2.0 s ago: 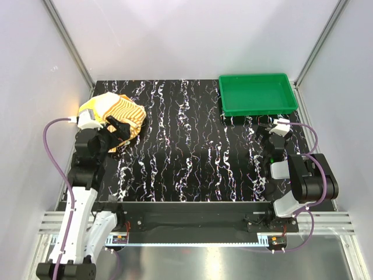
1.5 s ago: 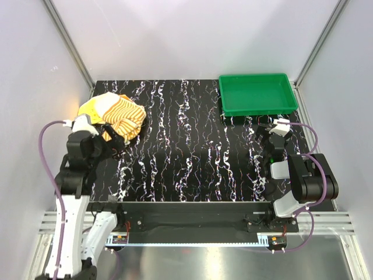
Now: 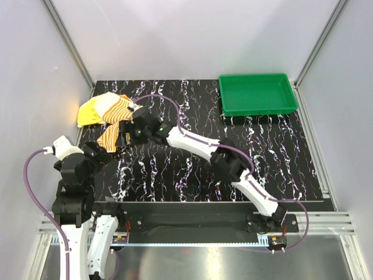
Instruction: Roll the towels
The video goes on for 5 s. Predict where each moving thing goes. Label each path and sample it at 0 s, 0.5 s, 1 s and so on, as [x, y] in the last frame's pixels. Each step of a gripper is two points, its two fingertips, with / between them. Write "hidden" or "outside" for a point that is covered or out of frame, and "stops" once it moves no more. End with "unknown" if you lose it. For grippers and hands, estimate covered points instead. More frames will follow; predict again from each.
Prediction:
orange striped towel: [122, 118] [122, 118] [122, 118] [121, 119] [167, 120] [188, 132] [191, 152] stops
yellow duck-face towel: [99, 113] [99, 113] [99, 113] [99, 113] [106, 119] [109, 122] [108, 121] [108, 121] [108, 113] [107, 104] [105, 100]
robot's left gripper: [83, 162]/[103, 148] [83, 163]/[102, 148] [82, 164]/[101, 149] [81, 165]/[100, 150] [84, 163]/[103, 148] [109, 152]/[127, 142] [117, 136]/[135, 126] [113, 131]/[128, 122] [123, 109]/[123, 109] [102, 82]/[104, 80] [114, 92]/[126, 82]
robot's right gripper: [117, 145]/[131, 143] [116, 147]/[128, 148] [112, 146]/[118, 146] [118, 149]/[118, 149] [168, 108]/[168, 108] [237, 162]/[237, 162] [248, 166]/[248, 166] [242, 170]/[242, 170] [244, 172]/[244, 172] [255, 174]/[255, 174] [251, 174]/[251, 174]

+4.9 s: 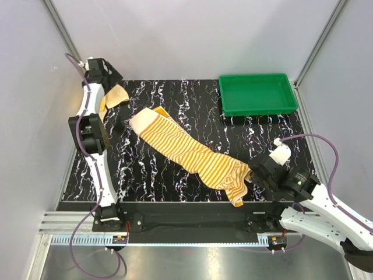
orange striped towel: [190, 153] [190, 153] [190, 153] [189, 152] [182, 119] [186, 98] [186, 137] [183, 143] [181, 146] stops
robot's left gripper: [109, 90]/[121, 79] [140, 115]/[152, 109] [144, 116]/[149, 114] [142, 109]/[142, 109] [120, 69]/[120, 69] [119, 65]/[119, 65] [105, 138]/[117, 130] [107, 151]/[121, 138] [114, 159]/[126, 145] stops
robot's right gripper: [252, 174]/[252, 174] [247, 175]/[247, 175] [247, 176]/[247, 176] [246, 173]/[246, 173] [259, 128]/[259, 128] [267, 92]/[267, 92] [256, 148]/[273, 160] [253, 136]/[268, 148] [255, 145]/[264, 155] [255, 145]/[257, 147] [258, 138]/[258, 138]

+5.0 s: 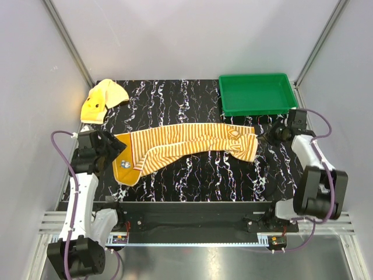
orange striped towel: [181, 145] [188, 155] [191, 159] [191, 159] [191, 159] [192, 158] [192, 158] [192, 158] [191, 154] [191, 147] [181, 162]
robot's left gripper: [113, 158]/[125, 145] [108, 153]/[120, 140] [108, 153]/[120, 140] [107, 150]/[117, 135] [111, 150]/[121, 137] [122, 139]/[125, 135] [124, 138]/[124, 138] [123, 137]/[123, 137] [121, 137]/[121, 137] [107, 119]/[107, 119] [91, 134]/[91, 134]
robot's right gripper: [258, 138]/[258, 138] [250, 169]/[256, 174] [244, 161]/[256, 175] [262, 140]/[273, 155] [258, 135]/[267, 146] [251, 135]/[255, 140] [252, 133]/[262, 143] [255, 144]/[262, 150] [253, 147]/[253, 147] [265, 126]/[265, 126] [285, 141]/[285, 141]

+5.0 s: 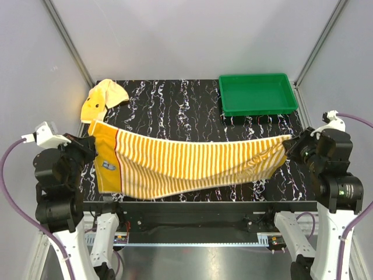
orange striped towel: [181, 163] [188, 166] [189, 159] [190, 153] stops
robot's left gripper: [92, 135]/[92, 135] [108, 135]/[108, 135] [117, 128]/[117, 128] [108, 125]/[121, 113] [98, 161]/[107, 144] [114, 184]/[120, 168] [101, 179]/[110, 164] [105, 186]/[114, 173] [108, 178]/[109, 175] [109, 172]/[110, 171] [116, 161]/[116, 160]
robot's right gripper: [285, 141]/[285, 141] [268, 137]/[268, 137] [259, 122]/[259, 122] [255, 118]/[269, 127] [242, 133]/[257, 143] [233, 144]/[249, 154] [231, 144]/[246, 154] [231, 145]/[246, 154] [233, 146]/[248, 154] [240, 146]/[256, 157] [253, 161]/[267, 176]

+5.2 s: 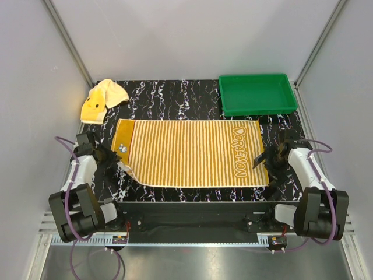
orange striped towel: [190, 153] [190, 153] [191, 153] [190, 151] [190, 146] [190, 137] [189, 132] [189, 127] [191, 122] stops
robot's left gripper: [119, 159]/[120, 158] [121, 157]/[121, 156] [120, 157]/[121, 156] [119, 159]/[120, 158] [113, 155]/[114, 154] [113, 140]/[114, 139] [116, 126]/[117, 125] [117, 119]/[118, 118] [121, 105]/[122, 104] [126, 101]/[126, 100] [122, 107]/[130, 95]
robot's right gripper: [255, 168]/[269, 184] [257, 177]/[269, 189] [262, 181]/[264, 183] [264, 174]/[264, 174] [263, 157]/[264, 157] [260, 134]/[260, 134] [257, 123]/[257, 124] [255, 122]/[256, 122] [259, 125]/[259, 126] [259, 121]/[260, 122] [257, 115]/[267, 129]

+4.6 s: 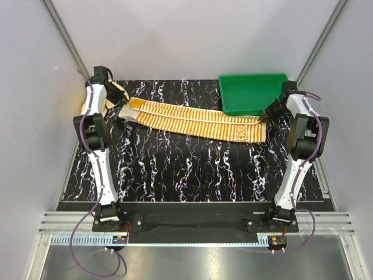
orange striped towel: [192, 121] [192, 121] [192, 121] [192, 121] [192, 121] [193, 121] [194, 121] [193, 121] [189, 115] [187, 130] [186, 152]
robot's left gripper: [126, 103]/[127, 102] [122, 108]/[130, 95] [103, 119]/[113, 104] [115, 124]/[126, 112] [121, 124]/[126, 119] [121, 127]/[126, 120] [119, 127]/[127, 118] [126, 119]/[126, 119] [100, 94]/[100, 94] [107, 104]/[107, 104] [111, 162]/[111, 162]
robot's right gripper: [259, 121]/[260, 122] [257, 116]/[267, 129] [264, 126]/[276, 139] [258, 134]/[270, 147] [259, 141]/[261, 143] [260, 141]/[260, 141] [261, 139]/[261, 139] [261, 140]/[261, 140] [270, 110]/[270, 110] [268, 117]/[268, 117] [255, 160]/[257, 164]

